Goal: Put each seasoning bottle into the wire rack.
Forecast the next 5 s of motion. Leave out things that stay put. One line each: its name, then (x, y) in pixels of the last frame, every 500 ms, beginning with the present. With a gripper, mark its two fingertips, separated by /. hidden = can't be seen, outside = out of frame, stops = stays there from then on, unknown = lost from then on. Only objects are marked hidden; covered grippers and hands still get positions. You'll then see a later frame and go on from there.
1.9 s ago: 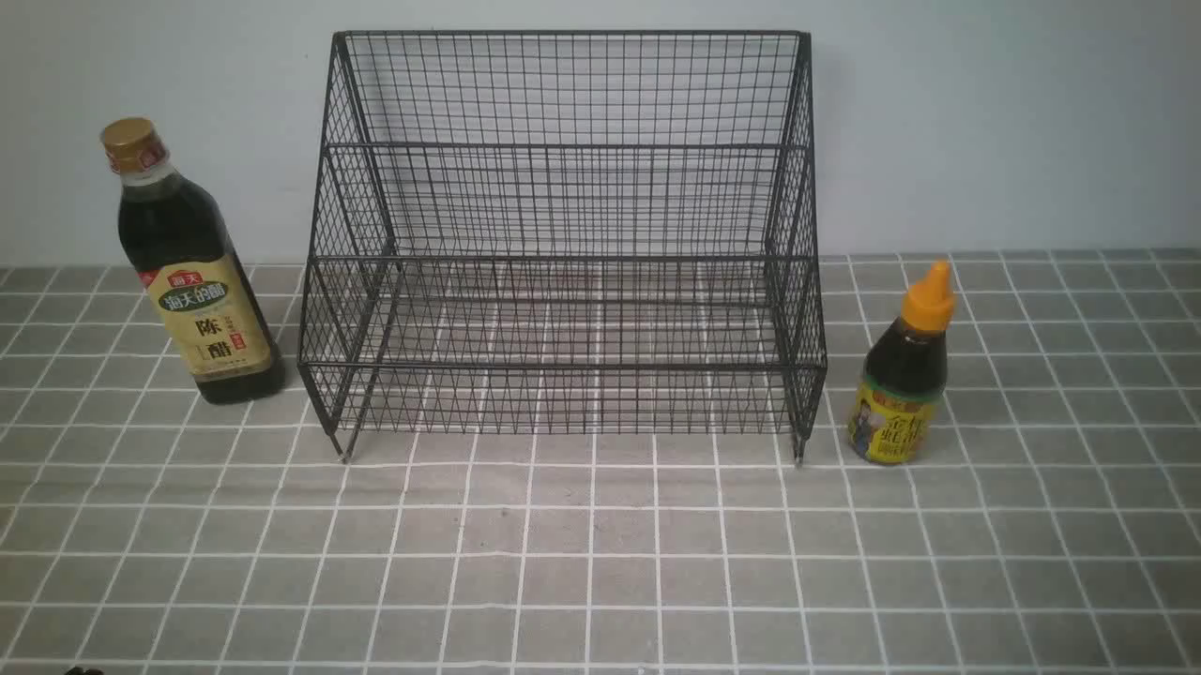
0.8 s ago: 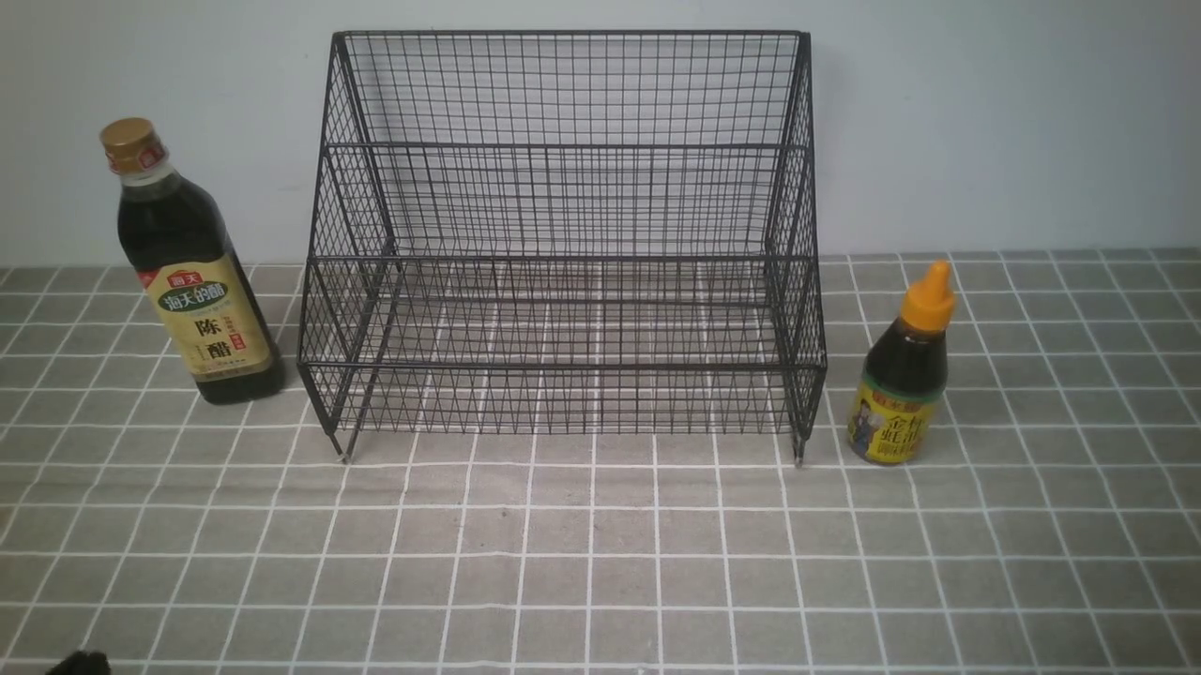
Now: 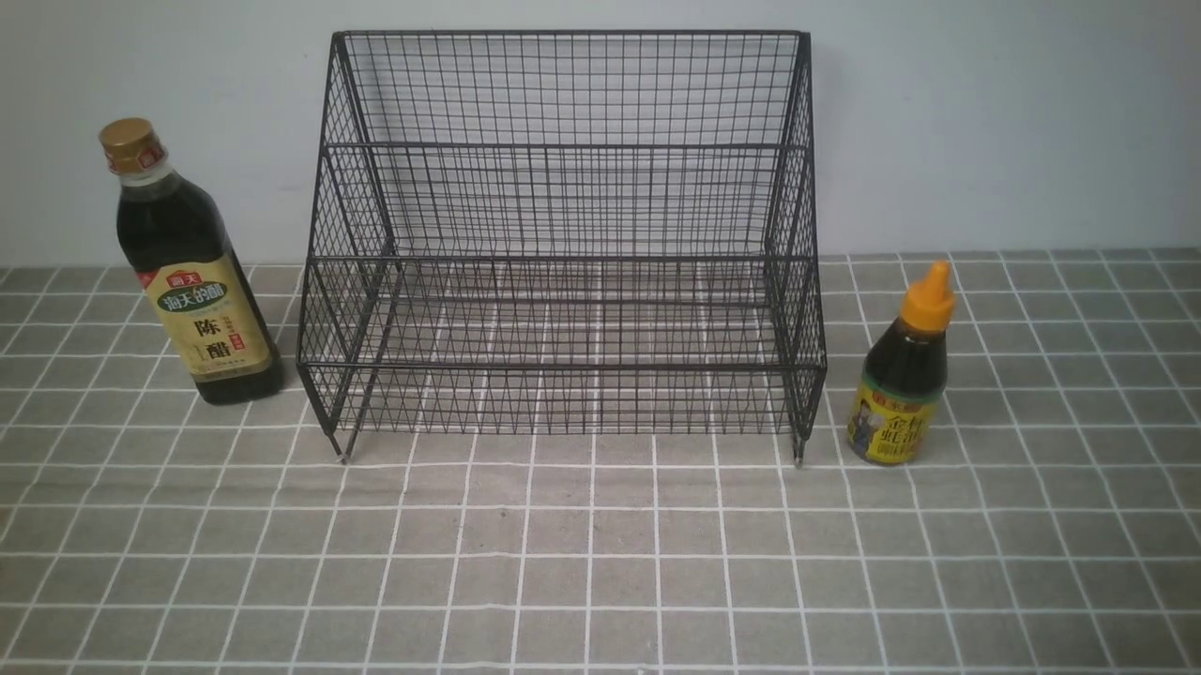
tall dark vinegar bottle: (193, 270) (193, 270) (193, 270) (193, 270) (153, 218) (204, 161) (316, 101) (396, 130) (450, 212) (462, 214) (462, 214)
robot's left gripper: outside outside/(82, 250) (41, 124)/(151, 110) (83, 149)/(175, 131) (113, 141)/(166, 136) outside outside outside (421, 89)/(466, 90) (409, 54)/(477, 57) (324, 65)/(367, 73)

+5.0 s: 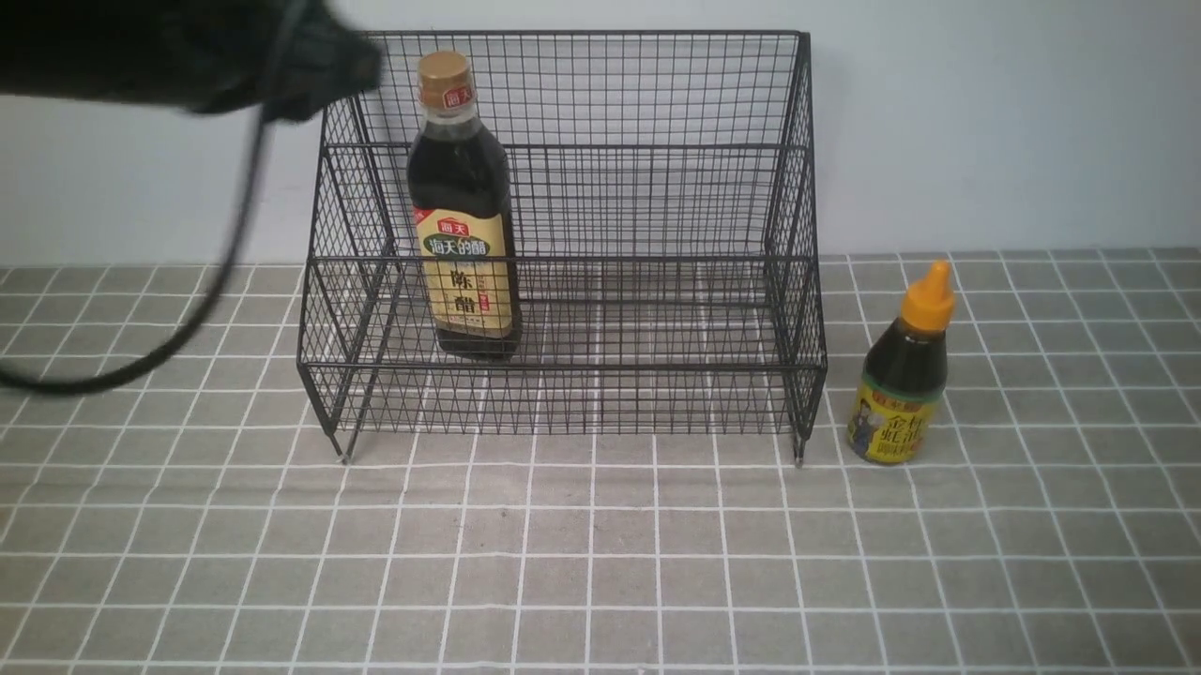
robot's left gripper: (324, 65)/(367, 73) (155, 296)/(155, 296) (45, 553)/(45, 553) (21, 521)/(21, 521) (73, 673)/(73, 673) outside stops
robot's right gripper: outside outside outside outside outside outside outside outside outside outside (995, 277)/(1054, 270)

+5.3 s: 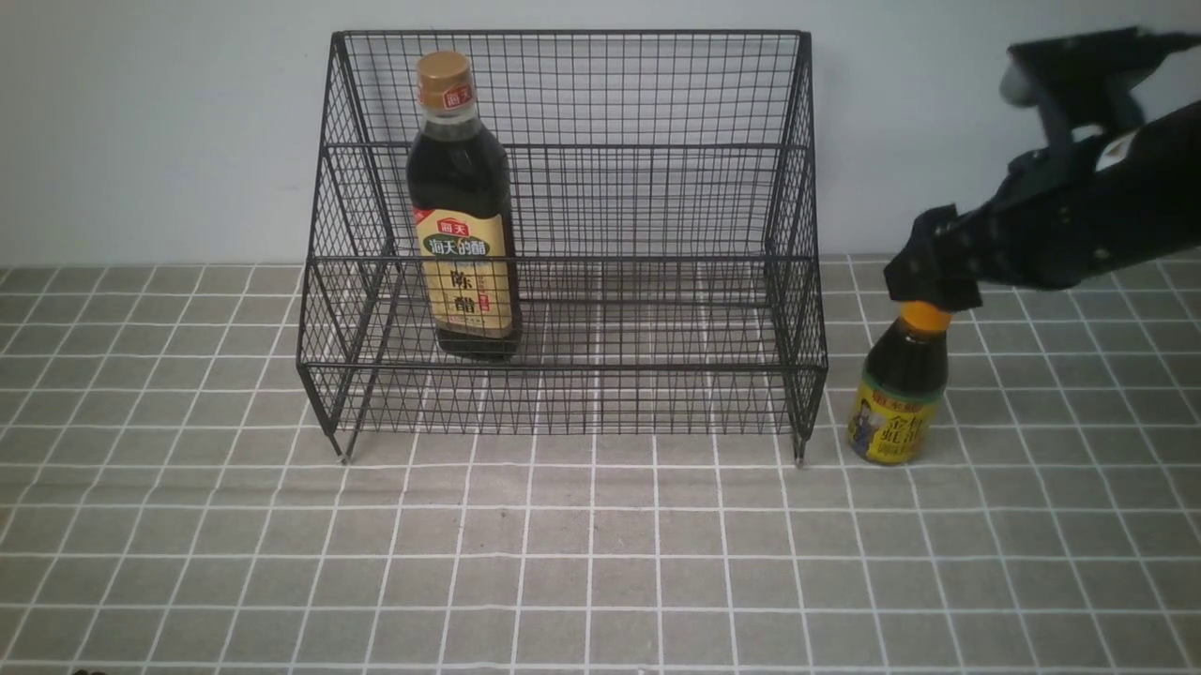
orange-capped sauce bottle: (904, 371) (923, 323) (899, 223) (798, 169) (730, 272) (736, 321) stops
robot's right gripper: (897, 287)/(979, 269) (904, 334)/(944, 327) (971, 77)/(1022, 66) (764, 99)/(804, 85) (719, 241)/(753, 225) (727, 278)/(774, 265) (767, 168)/(832, 156) outside outside outside outside

